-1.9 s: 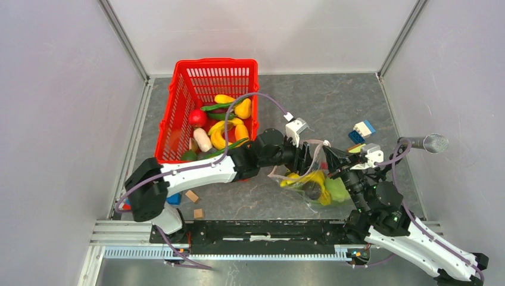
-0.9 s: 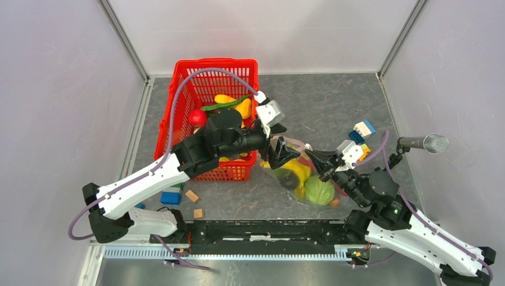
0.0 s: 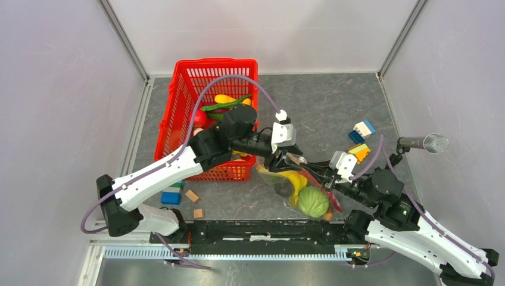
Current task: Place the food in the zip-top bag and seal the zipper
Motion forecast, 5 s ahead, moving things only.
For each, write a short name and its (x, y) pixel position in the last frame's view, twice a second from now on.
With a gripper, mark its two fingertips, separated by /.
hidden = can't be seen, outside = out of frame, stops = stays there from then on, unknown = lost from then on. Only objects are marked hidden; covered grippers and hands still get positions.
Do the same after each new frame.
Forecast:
clear zip-top bag of toy food: (301, 187) (301, 187) (304, 185) (313, 175) (319, 168) (321, 168) (320, 164) (309, 141) (300, 127) (302, 132) (293, 159)
robot's left gripper: (303, 155)/(302, 169) (303, 161)/(303, 161) (300, 158)/(300, 158) (293, 155)/(293, 155) (286, 157)/(286, 157) (278, 161)/(278, 161) (268, 150)/(274, 171) (259, 134)/(272, 158) (244, 130)/(260, 153) (236, 127)/(255, 149) (236, 127)/(255, 148)
robot's right gripper: (299, 163)/(299, 163) (302, 161)/(302, 161) (313, 157)/(313, 157) (335, 145)/(335, 145) (350, 140)/(350, 140) (354, 140)/(354, 140) (350, 139)/(350, 139) (324, 106)/(324, 106) (322, 86)/(322, 86) (308, 101)/(308, 101) (302, 126)/(303, 126)

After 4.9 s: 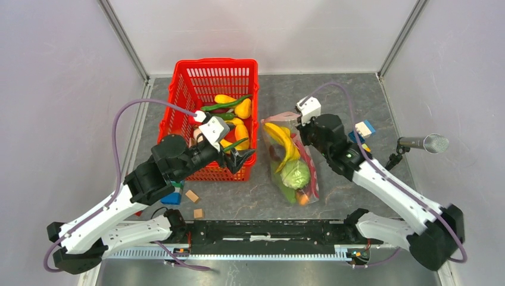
clear zip-top bag of toy food: (290, 159) (308, 159) (311, 157) (311, 157) (310, 157) (312, 155) (314, 154) (317, 153) (315, 154) stops
red plastic basket of toy food: (209, 119) (209, 119) (209, 119) (209, 119) (209, 119) (209, 118) (201, 117) (187, 115) stops
robot's left gripper: (236, 127)/(254, 148) (234, 126)/(254, 146) (235, 126)/(254, 147) (238, 128)/(257, 148) (244, 130)/(261, 151) (284, 150)/(296, 169) (257, 153)/(276, 164) (255, 141)/(271, 153) (259, 142)/(270, 160) (260, 148)/(266, 169) (262, 147)/(267, 161)
robot's right gripper: (301, 124)/(301, 124) (311, 106)/(332, 99) (322, 120)/(344, 119) (330, 124)/(350, 131) (327, 125)/(341, 132) (328, 126)/(328, 126) (329, 119)/(329, 119) (322, 126)/(322, 126) (318, 130)/(318, 130) (318, 126)/(318, 126) (319, 123)/(319, 123)

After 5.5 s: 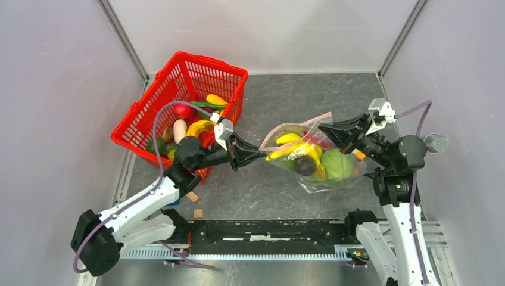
clear zip-top bag of toy food: (314, 156) (298, 160) (281, 164) (272, 167) (272, 168) (269, 170) stops
robot's left gripper: (266, 152)/(266, 152) (263, 152)/(263, 152) (265, 146)/(265, 146) (276, 150)/(276, 150) (272, 148)/(272, 148) (266, 151)/(266, 151) (260, 155)/(260, 155) (259, 155)/(259, 155) (253, 136)/(261, 158) (261, 131)/(271, 150) (269, 139)/(271, 145)
robot's right gripper: (321, 124)/(321, 124) (310, 138)/(324, 119) (308, 148)/(311, 116) (280, 150)/(279, 117) (265, 159)/(266, 134) (264, 152)/(265, 140) (264, 153)/(266, 135) (264, 147)/(264, 147) (274, 139)/(274, 139) stops

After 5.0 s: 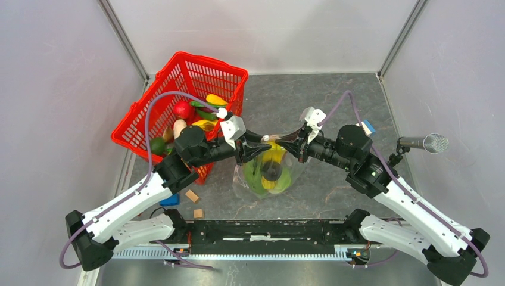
robot's left gripper: (269, 139)/(271, 146) (272, 141)/(272, 141) (273, 145)/(273, 145) (272, 149)/(272, 149) (272, 151)/(272, 151) (271, 151)/(271, 151) (264, 152)/(264, 152) (259, 151)/(259, 151) (254, 147)/(254, 147) (252, 145)/(252, 145) (252, 144)/(252, 144)
robot's right gripper: (277, 139)/(277, 139) (277, 140)/(278, 139) (268, 142)/(272, 125) (268, 151)/(269, 140) (269, 146)/(269, 146) (274, 147)/(274, 147) (282, 151)/(282, 151) (292, 152)/(292, 152) (306, 154)/(306, 154) (322, 155)/(322, 155) (326, 158)/(326, 158)

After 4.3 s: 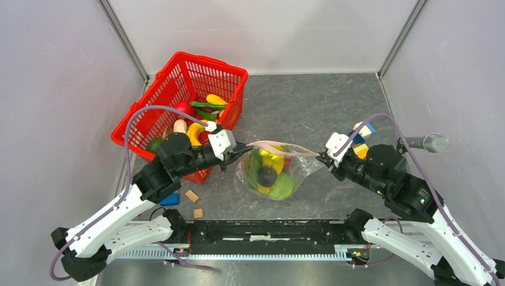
clear zip-top bag of toy food: (275, 171) (273, 171) (270, 169) (269, 170) (268, 171) (267, 170) (264, 169) (263, 168) (263, 168) (262, 170) (260, 173)
robot's left gripper: (252, 145)/(252, 145) (252, 144)/(252, 144) (250, 142)/(250, 142) (245, 142)/(245, 142) (245, 142)/(245, 142) (249, 144)/(249, 144) (248, 148)/(248, 148) (245, 148)/(245, 148) (246, 148)/(246, 148) (248, 154)/(248, 154) (248, 157)/(248, 157)
robot's right gripper: (318, 154)/(318, 154) (326, 157)/(326, 157) (317, 156)/(317, 156) (317, 158)/(317, 158) (319, 158)/(319, 158) (305, 155)/(326, 138) (298, 151)/(319, 137) (323, 97)/(345, 87) (314, 143)/(325, 124) (302, 157)/(308, 138) (297, 157)/(299, 146)

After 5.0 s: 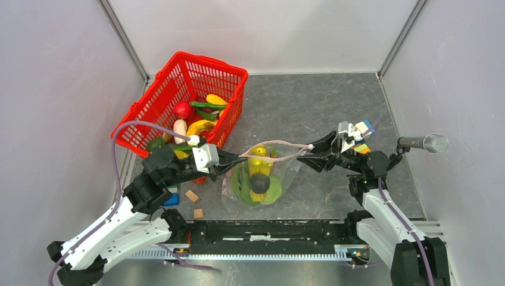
clear zip-top bag of toy food: (260, 173) (257, 174) (259, 172) (287, 166) (300, 163) (285, 162) (283, 169) (284, 172) stops
robot's left gripper: (248, 157)/(248, 157) (246, 156)/(246, 156) (239, 145)/(245, 159) (247, 102)/(257, 134) (291, 121)/(292, 147) (281, 108)/(284, 140) (294, 128)/(291, 153) (298, 131)/(298, 148) (300, 144)/(299, 151) (299, 144)/(299, 154) (298, 147)/(298, 148)
robot's right gripper: (297, 156)/(299, 147) (297, 159)/(298, 155) (298, 157)/(298, 157) (300, 153)/(300, 153) (300, 145)/(300, 145) (297, 138)/(297, 138) (295, 149)/(295, 149) stops

